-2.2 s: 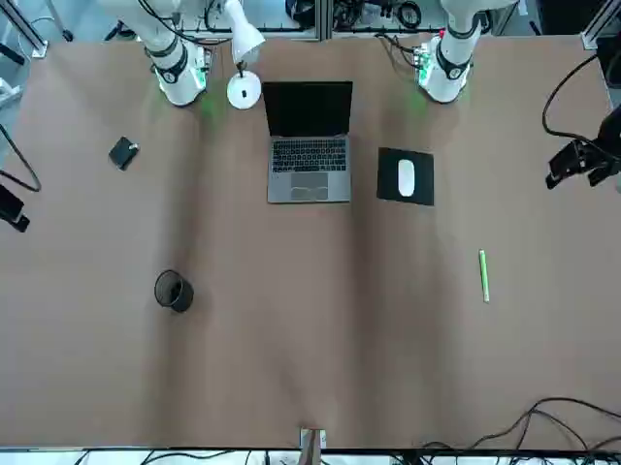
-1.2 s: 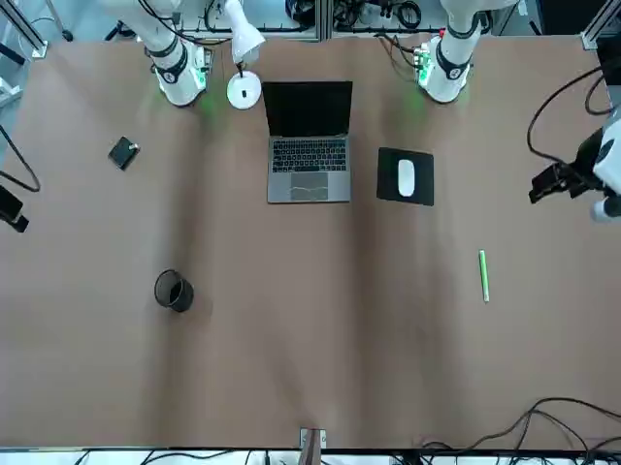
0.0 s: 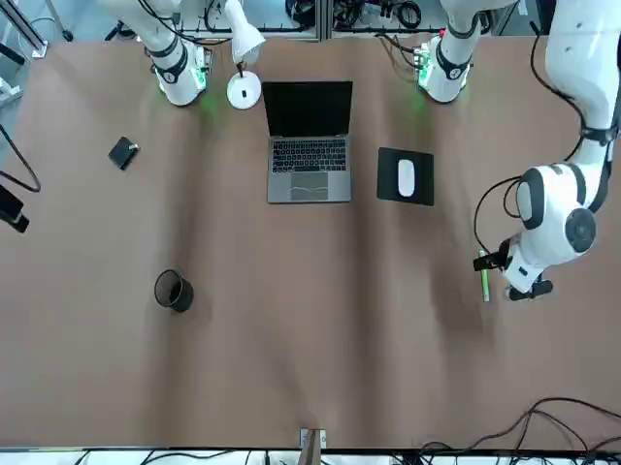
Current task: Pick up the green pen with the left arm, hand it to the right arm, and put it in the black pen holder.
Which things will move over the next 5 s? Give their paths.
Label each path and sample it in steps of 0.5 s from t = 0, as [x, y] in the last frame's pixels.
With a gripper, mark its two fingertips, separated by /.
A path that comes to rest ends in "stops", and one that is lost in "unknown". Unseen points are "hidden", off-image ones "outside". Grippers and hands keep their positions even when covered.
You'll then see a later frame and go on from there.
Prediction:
green pen: [484, 276] [484, 276] [486, 276] [487, 282] [484, 301] [475, 320] [440, 309] [393, 290] [331, 258] [286, 231] [272, 216]
left gripper: [21, 232]/[27, 223] [21, 232]/[27, 223] [21, 232]/[27, 223] [21, 232]/[27, 223] [21, 232]/[27, 223] [22, 232]/[27, 223] [23, 232]/[29, 223] [53, 232]/[59, 223] [127, 232]/[133, 224] [200, 244]/[206, 237] [245, 255]/[251, 247]
right gripper: [475, 262]/[475, 270] [474, 261]/[475, 268] [474, 258]/[476, 266] [476, 261]/[478, 269] [473, 275]/[475, 284] [467, 291]/[469, 300] [438, 284]/[442, 294] [400, 271]/[405, 280] [347, 249]/[354, 256] [308, 228]/[316, 234] [290, 212]/[295, 219]

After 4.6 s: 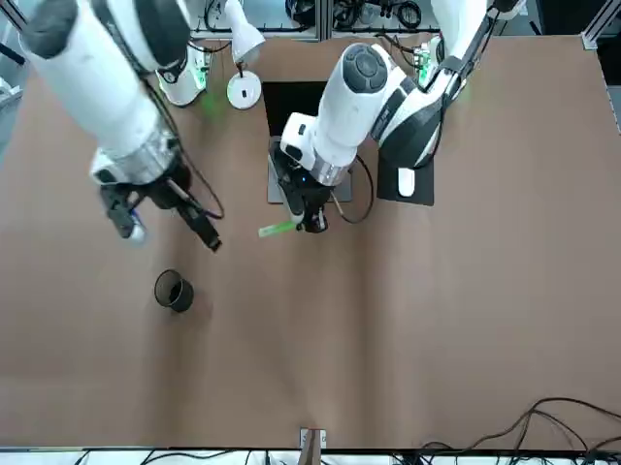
green pen: [282, 228] [270, 213] [269, 214] [267, 225] [266, 236] [265, 231] [265, 226] [264, 226] [261, 229] [198, 259] [163, 280]
left gripper: [214, 251]/[220, 243] [253, 256]/[259, 248] [251, 253]/[257, 246] [256, 246]/[262, 240] [260, 239]/[266, 233] [260, 239]/[266, 232] [258, 239]/[264, 232] [255, 241]/[260, 234] [250, 244]/[256, 238] [189, 271]/[195, 262] [156, 293]/[161, 283]
right gripper: [304, 225]/[311, 231] [286, 209]/[291, 216] [284, 210]/[289, 217] [284, 220]/[289, 227] [283, 231]/[288, 237] [283, 225]/[288, 232] [283, 220]/[288, 227] [291, 223]/[298, 229] [304, 230]/[313, 234] [372, 223]/[384, 226] [408, 199]/[413, 208]

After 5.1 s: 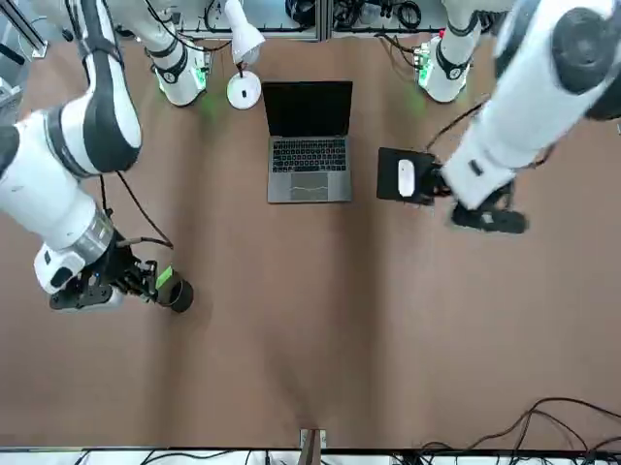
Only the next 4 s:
green pen: [158, 284] [159, 288] [159, 292] [163, 292] [167, 289] [170, 292] stops
left gripper: [152, 297]/[156, 287] [154, 299]/[158, 288] [156, 301]/[159, 290] [160, 299]/[164, 289] [164, 295]/[168, 285] [169, 295]/[175, 282] [146, 273]/[150, 259] [100, 228]/[103, 216] [72, 199]/[75, 186]
right gripper: [412, 194]/[416, 204] [463, 190]/[466, 200] [513, 186]/[516, 196] [530, 182]/[532, 192] [527, 182]/[529, 191] stops

